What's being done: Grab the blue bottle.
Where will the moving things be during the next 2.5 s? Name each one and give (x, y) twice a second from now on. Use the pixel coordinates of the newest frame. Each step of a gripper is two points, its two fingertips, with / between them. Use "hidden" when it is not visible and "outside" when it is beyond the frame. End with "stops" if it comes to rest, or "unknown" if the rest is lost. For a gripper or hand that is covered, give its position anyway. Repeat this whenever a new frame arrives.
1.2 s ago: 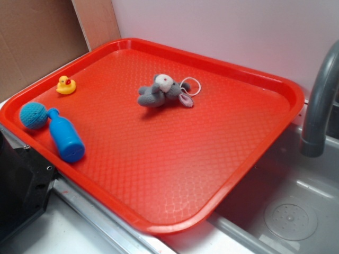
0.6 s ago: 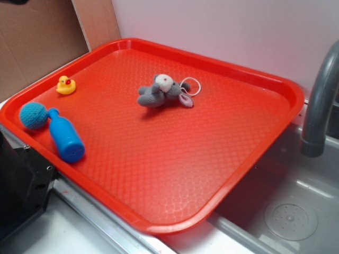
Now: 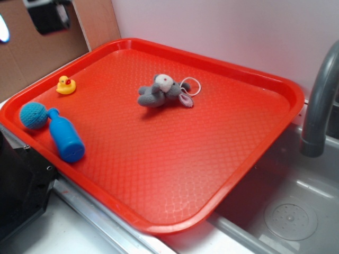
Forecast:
blue plastic bottle: (66, 137) (66, 137) (66, 137) (67, 133) (63, 113) (60, 93)
robot's right gripper: (7, 42)/(55, 33) (37, 91)/(82, 81) (49, 124)/(94, 119) (49, 139)/(92, 136) (53, 141)/(87, 137) (49, 109)/(84, 106)

